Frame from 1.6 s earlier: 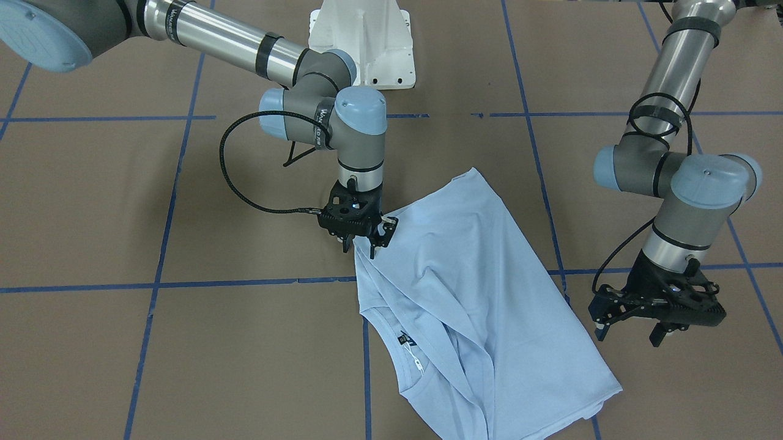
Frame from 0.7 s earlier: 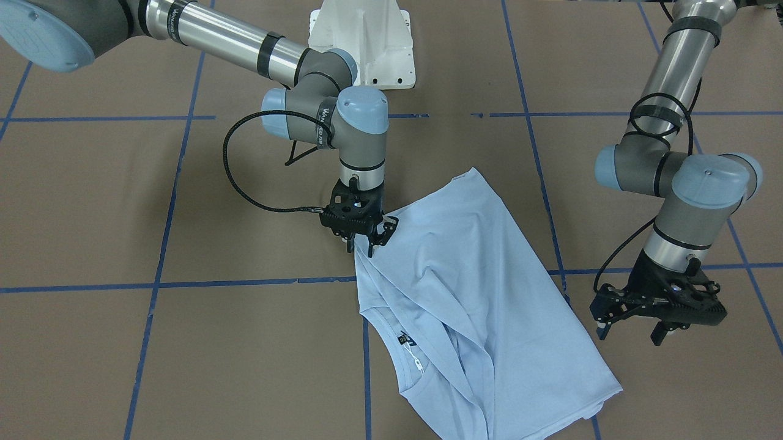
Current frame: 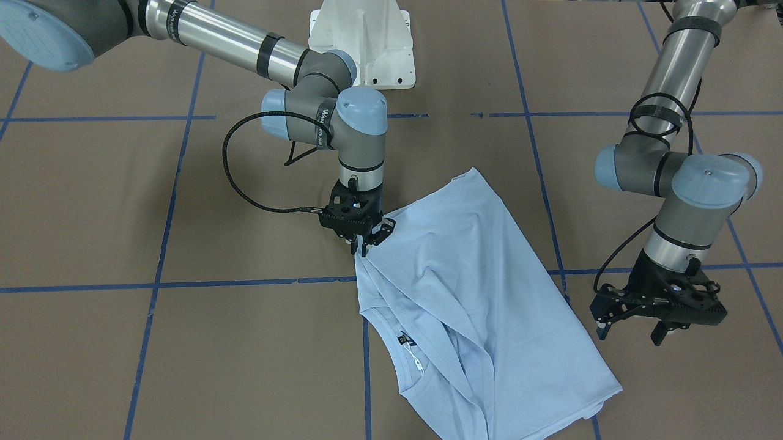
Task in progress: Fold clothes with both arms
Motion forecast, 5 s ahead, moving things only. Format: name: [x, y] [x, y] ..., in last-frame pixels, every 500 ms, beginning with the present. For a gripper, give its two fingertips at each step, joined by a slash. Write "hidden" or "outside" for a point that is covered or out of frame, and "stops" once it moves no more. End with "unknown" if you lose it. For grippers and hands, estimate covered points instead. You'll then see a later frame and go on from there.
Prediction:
light blue t-shirt: [480, 320] [460, 311] [441, 301] [422, 292] [388, 255] [376, 242] stops
robot's left gripper: [650, 342]/[600, 336] [650, 342]/[600, 336] [649, 342]/[599, 336] [648, 341]/[597, 335] [641, 340]/[591, 333] [607, 313]/[560, 305] [527, 205]/[490, 194] [474, 133]/[447, 129] [442, 127]/[424, 129] [434, 128]/[418, 131] [426, 130]/[422, 130]
robot's right gripper: [365, 255]/[356, 253] [360, 254]/[359, 254] [351, 253]/[350, 253] [308, 217]/[307, 217] [301, 153]/[300, 153] [311, 134]/[293, 132] [315, 116]/[280, 117] [312, 120]/[277, 122] stops

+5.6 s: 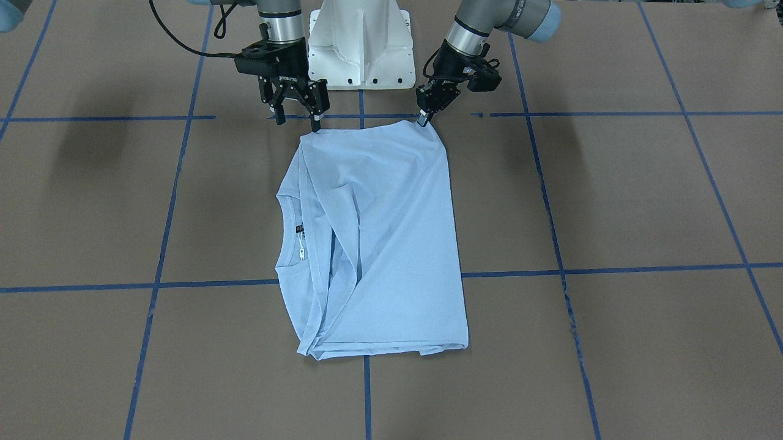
light blue t-shirt: [376, 242] [376, 242] [376, 242] [376, 242] [376, 242] [376, 242] [376, 242] [376, 242] [376, 242] [372, 223] [366, 189]
robot's left gripper: [422, 126]/[421, 127] [419, 122]/[419, 122] [419, 120]/[418, 120] [418, 118]/[417, 118] [417, 117]/[417, 117] [417, 117]/[416, 117] [417, 118]/[416, 118] [417, 117]/[416, 117] [416, 117]/[416, 117] [416, 116]/[415, 116] [413, 79]/[412, 79]
robot's right gripper: [316, 132]/[283, 126] [314, 143]/[285, 135] [315, 149]/[292, 143] [313, 155]/[293, 149] [315, 154]/[295, 148] [313, 153]/[298, 148] [314, 152]/[298, 147] [314, 152]/[297, 147] [312, 152]/[301, 149] [309, 150]/[308, 150] [303, 115]/[301, 114]

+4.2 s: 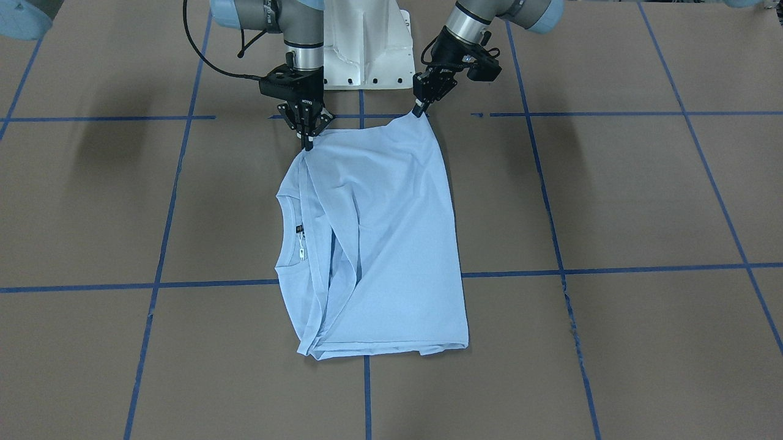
light blue t-shirt: [376, 242] [370, 208] [364, 175] [361, 158] [365, 183] [370, 209] [372, 223] [371, 227] [370, 230] stops
robot's left gripper: [416, 117]/[416, 117] [415, 110]/[414, 110] [417, 51]/[416, 51] [422, 51]/[421, 51] [433, 127]/[432, 127] [447, 211]/[446, 211] [454, 251]/[453, 252] [455, 255]/[454, 256] [456, 255]/[454, 255] [476, 238]/[441, 239] [484, 232]/[441, 231]
robot's right gripper: [309, 151]/[307, 150] [311, 142]/[309, 142] [291, 86]/[289, 86] [287, 86]/[285, 85] [303, 162]/[301, 162] [317, 233]/[315, 232] [314, 257]/[313, 256] [306, 263]/[305, 262] [313, 269]/[293, 261] [350, 245]/[306, 232] [364, 224]/[322, 218]

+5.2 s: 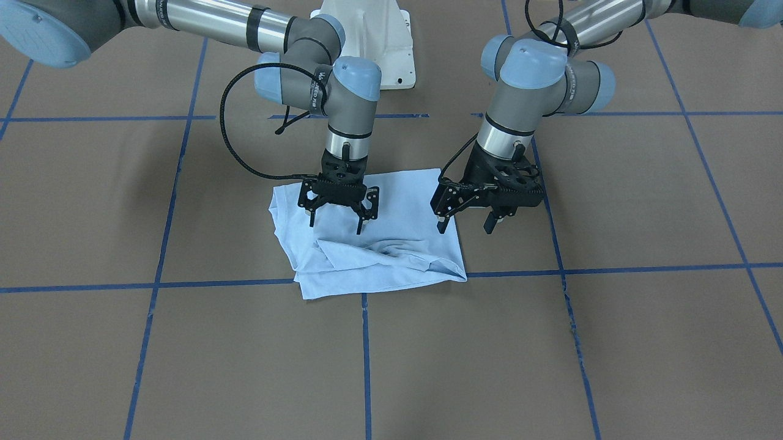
robot's left gripper: [484, 232]/[441, 231] [484, 232]/[441, 231] [483, 232]/[441, 231] [470, 243]/[428, 244] [453, 250]/[412, 252] [473, 275]/[431, 281] [503, 298]/[460, 305] [518, 259]/[471, 256] [631, 179]/[574, 169] outside/[739, 127] outside/[779, 124]
robot's right gripper: [358, 232]/[315, 225] [324, 271]/[280, 262] [293, 328]/[244, 318] [292, 343]/[241, 333] [294, 341]/[242, 332] [292, 341]/[241, 332] [292, 337]/[241, 329] [239, 316]/[185, 316] [47, 272]/outside outside outside

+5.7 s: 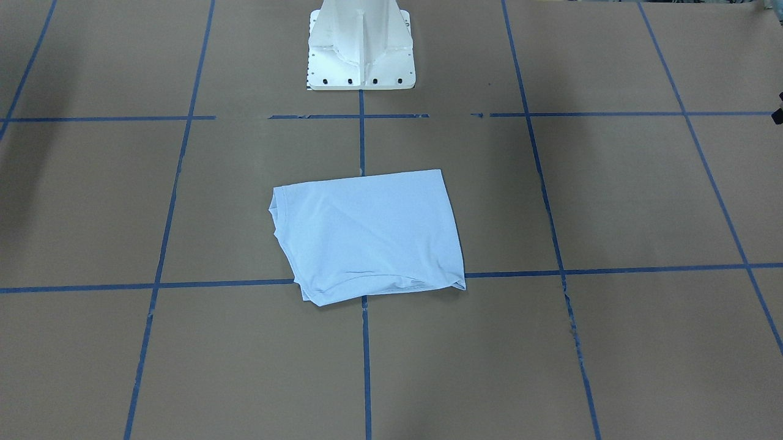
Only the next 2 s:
robot's left gripper: outside/[774, 122] outside/[762, 132] outside/[765, 115] outside/[770, 105] outside/[770, 105]

